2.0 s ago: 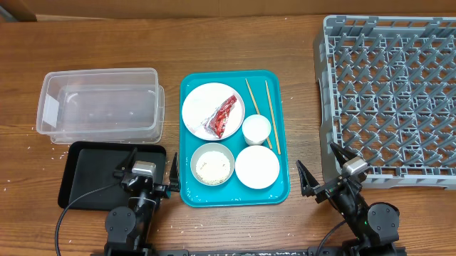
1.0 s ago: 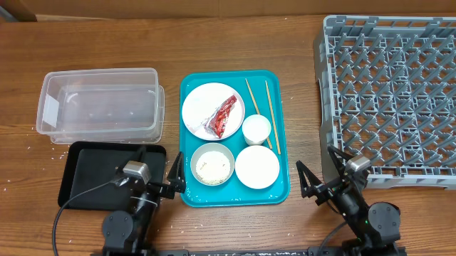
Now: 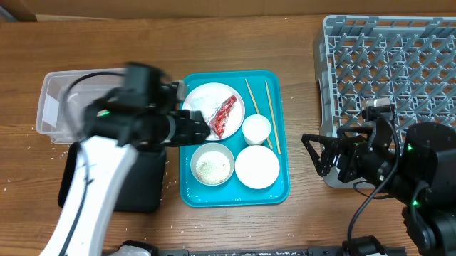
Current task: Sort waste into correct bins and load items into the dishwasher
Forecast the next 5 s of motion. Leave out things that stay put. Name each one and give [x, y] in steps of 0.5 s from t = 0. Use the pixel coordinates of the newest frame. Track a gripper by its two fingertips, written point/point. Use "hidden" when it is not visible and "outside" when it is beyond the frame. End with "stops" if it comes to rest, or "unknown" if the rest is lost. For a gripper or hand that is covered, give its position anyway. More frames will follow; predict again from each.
white cup: [256, 129] [256, 129] [258, 123] [260, 116] [261, 110] [263, 109] [294, 108] [353, 116] [383, 145] [393, 158] [390, 161]
robot's left gripper: [182, 136]/[210, 133] [229, 145]/[252, 149] [232, 123]/[253, 126] [242, 127]/[242, 127] [254, 110]/[254, 110] [258, 108]/[258, 108] [262, 113]/[264, 110] [232, 118]/[249, 111] stops
robot's right gripper: [303, 138]/[336, 130] [297, 139]/[329, 136] [297, 139]/[328, 136] [295, 138]/[327, 136] [276, 129]/[297, 117] [259, 129]/[272, 113] [260, 124]/[270, 112] [387, 127]/[406, 144] [389, 143]/[408, 161] [390, 140]/[410, 159] [380, 155]/[401, 173]

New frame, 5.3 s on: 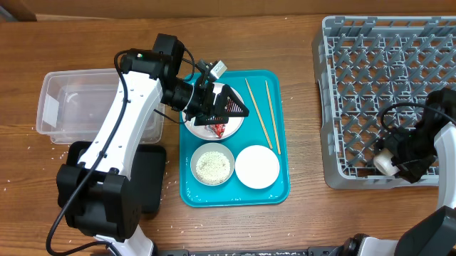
white cup: [388, 162] [388, 152] [398, 142] [386, 131] [373, 127] [377, 126] [382, 125] [384, 126] hidden hidden hidden
robot's right gripper: [375, 153]/[397, 174] [373, 141]/[391, 160] [397, 133]/[400, 160] [386, 134]/[380, 162] [400, 120]/[394, 144] [355, 112]/[367, 118] [382, 125]/[392, 133] [386, 107]/[395, 114] [399, 116]/[413, 133] outside outside

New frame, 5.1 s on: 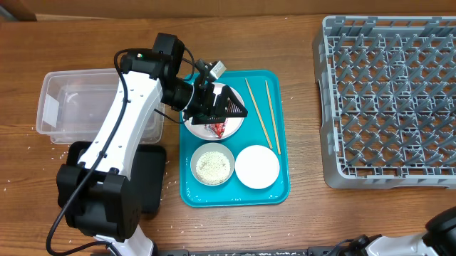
white cup: hidden hidden hidden hidden [453, 123] [445, 125] [443, 126] [447, 131] [405, 125] [351, 133] [297, 154]
robot's left gripper: [226, 120]/[246, 114] [225, 120]/[246, 114] [225, 120]/[246, 114] [225, 120]/[246, 114] [225, 120]/[246, 114] [225, 120]/[246, 114] [225, 120]/[246, 113] [225, 120]/[246, 114] [225, 120]/[246, 114] [231, 112]/[247, 105] [212, 109]/[232, 105]
robot's right gripper: outside outside outside outside [455, 104]/outside outside [441, 105]/[449, 123] [451, 121]/[451, 122] [424, 105]/[424, 105] [330, 132]/[330, 132] [282, 162]/[283, 162]

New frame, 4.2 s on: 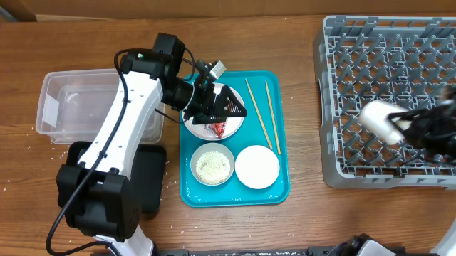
white cup: [383, 121] [329, 142] [275, 162] [274, 160] [274, 160] [274, 160] [266, 136] [258, 112] [258, 108] [258, 103] [257, 102]
small pinkish-white plate: [257, 167] [258, 167] [258, 167] [267, 169] stops
robot's left gripper: [226, 120]/[246, 114] [231, 112]/[245, 105] [197, 109]/[221, 104] [188, 112]/[216, 106] [205, 121]/[236, 121] [251, 150]/[271, 154] [250, 153]/[250, 153] [242, 115]/[242, 115] [241, 106]/[241, 106] stops
robot's right gripper: [385, 118]/[385, 118] [304, 145]/[304, 145] [268, 167]/[269, 166] [261, 160]/[264, 159] [319, 106]/[343, 114] [343, 125]/[376, 142] [339, 126]/[372, 141] [284, 129]/[303, 119] [266, 128]/[275, 114] [270, 121]/[278, 104] [264, 117]/[270, 100]

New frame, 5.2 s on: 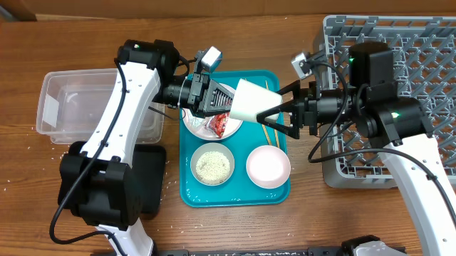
white cup: [255, 102] [255, 102] [288, 96] [400, 127] [400, 135] hidden hidden hidden hidden hidden hidden
red wrapper: [221, 117] [221, 117] [221, 117] [221, 117] [221, 117] [221, 117] [221, 117] [221, 117] [204, 110] [188, 103] [152, 97]
robot's left gripper: [244, 104]/[244, 104] [244, 104]/[244, 104] [240, 114]/[246, 105] [236, 119]/[245, 111] [236, 119]/[245, 111] [236, 120]/[245, 111] [229, 132]/[247, 130] [199, 105]/[225, 104] [215, 116]/[229, 117] [219, 118]/[219, 118] [138, 94]/[139, 94]
robot's right gripper: [258, 119]/[263, 103] [254, 114]/[260, 100] [293, 102]/[304, 102] [395, 124]/[416, 142] [393, 128]/[413, 144] [383, 127]/[411, 152] [327, 119]/[357, 130] [297, 130]/[327, 133] [295, 125]/[325, 130] stops

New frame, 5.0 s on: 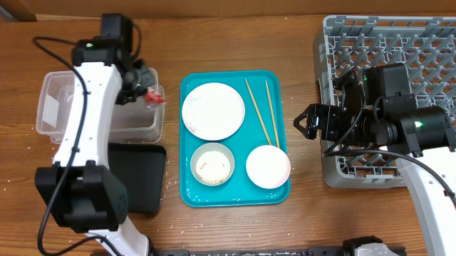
red wrapper: [152, 97] hidden hidden hidden [143, 110] stops
crumpled white napkin: [199, 112] [198, 114] [197, 115] [178, 112] [121, 106] [119, 115] stops
grey bowl: [212, 164] [212, 164] [212, 164] [212, 164] [212, 164] [212, 164] [210, 163] [205, 158] [200, 154] [178, 155] [156, 156]
white rice: [212, 167] [212, 167] [212, 167] [212, 167] [212, 167] [212, 167] [210, 166] [205, 162] [200, 158] [172, 167] [144, 177]
robot's left gripper: [138, 94]/[139, 94] [150, 93]/[173, 83] [191, 110]/[211, 110] [181, 98]/[181, 98] [106, 112]/[139, 97] [171, 121]/[203, 117] [216, 157]/[233, 154] [223, 161]/[228, 159] [221, 154]/[221, 154] [172, 142]/[172, 142] [138, 148]/[138, 147]
robot's right gripper: [295, 124]/[325, 128] [295, 124]/[325, 128] [295, 124]/[325, 128] [295, 125]/[325, 130] [295, 126]/[325, 131] [304, 123]/[336, 132] [308, 121]/[342, 132] stops

